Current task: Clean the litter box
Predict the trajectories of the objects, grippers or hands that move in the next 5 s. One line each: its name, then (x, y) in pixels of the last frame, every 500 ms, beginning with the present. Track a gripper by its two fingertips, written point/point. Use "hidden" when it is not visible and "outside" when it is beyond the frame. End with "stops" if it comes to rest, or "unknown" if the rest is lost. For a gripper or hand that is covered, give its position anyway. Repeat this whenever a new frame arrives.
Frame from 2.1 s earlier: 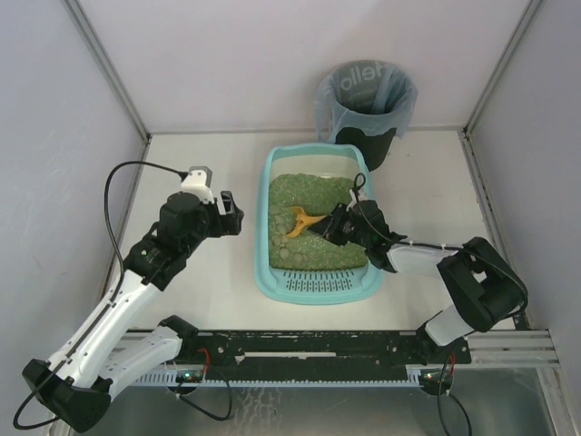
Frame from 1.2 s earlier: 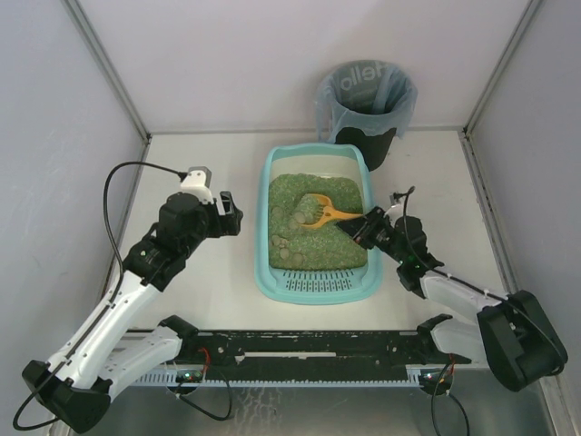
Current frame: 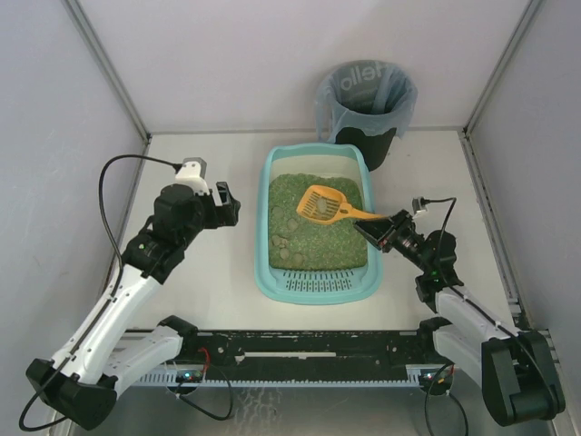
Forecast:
orange slotted litter scoop: (332, 207) (337, 205) (335, 197) (346, 156) (380, 96) (394, 83) hidden (360, 109) (351, 147) (335, 210) (335, 216)
grey-green litter clump: (321, 206) (327, 201) (325, 187) (336, 149) (363, 101) hidden hidden hidden hidden hidden hidden
robot's left gripper: (209, 204)/(238, 203) (210, 204)/(239, 205) (210, 204)/(239, 206) (213, 206)/(241, 208) (214, 206)/(242, 209) (215, 206)/(243, 209) (215, 207)/(243, 209) (217, 208)/(244, 210) (219, 209)/(245, 211) (250, 211)/(276, 225) (312, 214)/(324, 235)
robot's right gripper: (355, 221)/(355, 222) (358, 220)/(358, 221) (357, 216)/(358, 217) (369, 169)/(370, 171) (397, 109)/(399, 111) (405, 91)/(408, 92) (395, 85)/(399, 84) (377, 118)/(381, 117) (355, 179)/(358, 178) (346, 213)/(349, 212) (351, 220)/(354, 218)

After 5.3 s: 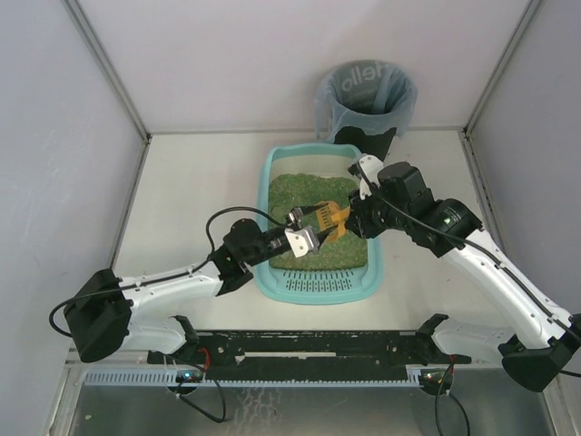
orange slotted litter scoop: (335, 219) (334, 219) (334, 220) (333, 221) (333, 224) (333, 226) (327, 221) (320, 214) (313, 207) (300, 208) (298, 212)
robot's left gripper: (329, 204)/(337, 224) (334, 210)/(340, 226) (332, 215)/(336, 226) (333, 218)/(335, 224) (333, 221)/(335, 227) (334, 220)/(336, 226) (324, 207)/(334, 227) (243, 207)/(266, 207) (218, 223)/(243, 219) stops
robot's right gripper: (347, 225)/(350, 223) (345, 227)/(348, 225) (346, 226)/(349, 224) (345, 227)/(348, 225) (339, 225)/(354, 216) (334, 217)/(344, 212) (337, 212)/(341, 211) (326, 199)/(329, 198) (319, 189)/(322, 189) (305, 192)/(308, 192) (303, 211)/(305, 212)

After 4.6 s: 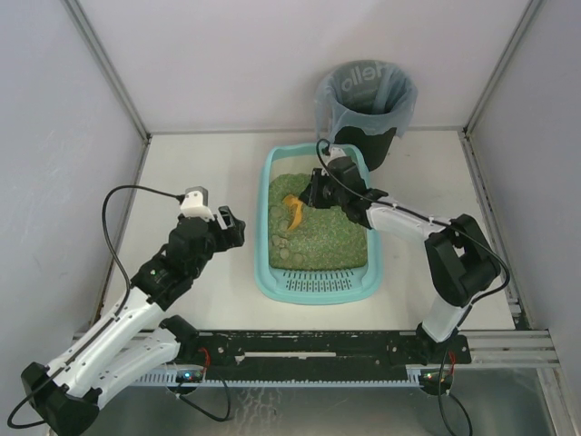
orange slotted litter scoop: (296, 210) (300, 212) (307, 214) (324, 210) (340, 206) (339, 205) (336, 200) (365, 142) (393, 88) (400, 66) (389, 66)
grey-green litter clump: (285, 224) (286, 225) (288, 224) (305, 218) (323, 211) (324, 210) (321, 206) (349, 147) (377, 94) hidden hidden
grey-green litter clump: (276, 212) (278, 212) (282, 213) (289, 217) stops
robot's left gripper: (217, 227)/(243, 223) (217, 227)/(243, 223) (216, 225)/(241, 221) (212, 220)/(238, 216) (205, 212)/(231, 206) stops
robot's right gripper: (300, 198)/(303, 198) (306, 215)/(308, 216) (319, 211)/(321, 212) (346, 209)/(347, 210) (363, 211)/(364, 213) (361, 211)/(362, 212) (363, 205)/(363, 207) (376, 170)/(376, 172) (419, 94)/(420, 96) (403, 71)/(406, 71) (396, 67)/(400, 66)

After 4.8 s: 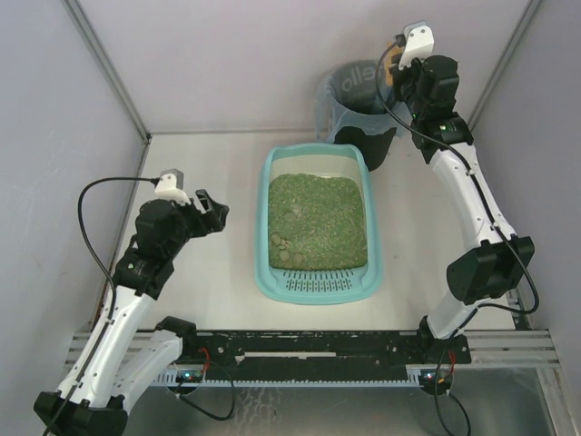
orange slotted litter scoop: (395, 64) (373, 84) (335, 157) (321, 198) (313, 205) (305, 211) (296, 217) (309, 211) (323, 205) (335, 199) (333, 199)
grey-green litter clump: (290, 217) (290, 217) (290, 217) (290, 217) (287, 217) (285, 218) (282, 218) (295, 210) (309, 201) (320, 193) (319, 191)
robot's left gripper: (202, 212)/(227, 208) (206, 214)/(230, 209) (234, 219)/(256, 218) (249, 215)/(268, 215) (261, 211)/(278, 213) stops
robot's right gripper: (399, 67)/(403, 66) (387, 78)/(392, 76) (345, 164)/(348, 164) (330, 189)/(333, 189) (325, 189)/(328, 190) (309, 205)/(312, 205) (306, 212)/(308, 213) (321, 210)/(322, 212) (350, 203)/(351, 205) (356, 203)/(356, 204) (360, 200)/(361, 202)

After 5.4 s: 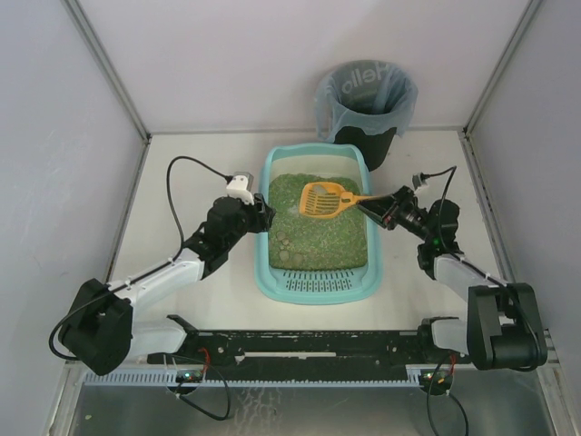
orange slotted litter scoop: (331, 200) (344, 163) (365, 113) (384, 68) (348, 125) (320, 181) (315, 223) (298, 229) (291, 233) (296, 233) (314, 222)
grey-green litter clump: (319, 190) (329, 164) (341, 131) (353, 99) hidden hidden hidden hidden hidden hidden hidden
robot's right gripper: (360, 201)/(360, 203) (375, 157)/(376, 158) (415, 78)/(417, 80) (390, 72)/(394, 72) (367, 99)/(371, 98) (331, 182)/(334, 182) (325, 213)/(328, 212) (308, 227)/(310, 228) (299, 229)/(301, 230) (311, 227)/(313, 228) (330, 218)/(331, 219)

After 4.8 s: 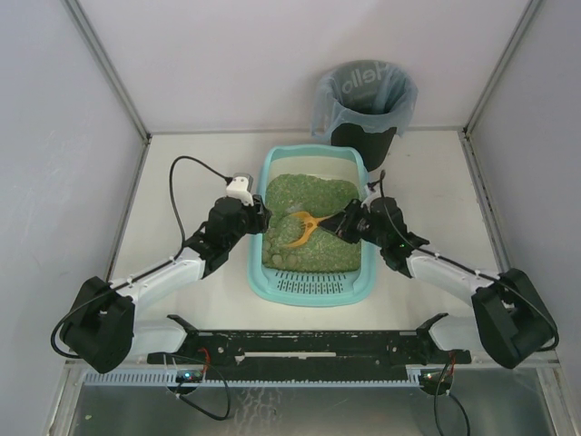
orange slotted litter scoop: (304, 227) (336, 210) (331, 215) (334, 212) (326, 215) (313, 221) (304, 225) (297, 228) (290, 232) (295, 231) (312, 219)
robot's right gripper: (321, 223)/(322, 224) (357, 213)/(358, 214) (359, 215)/(359, 217) (355, 216)/(355, 217) (349, 215)/(350, 216) (327, 216)/(330, 217) (298, 221)/(300, 221) (296, 221)/(298, 222) (302, 227)/(304, 228) (311, 225)/(313, 227) (333, 216)/(334, 217)

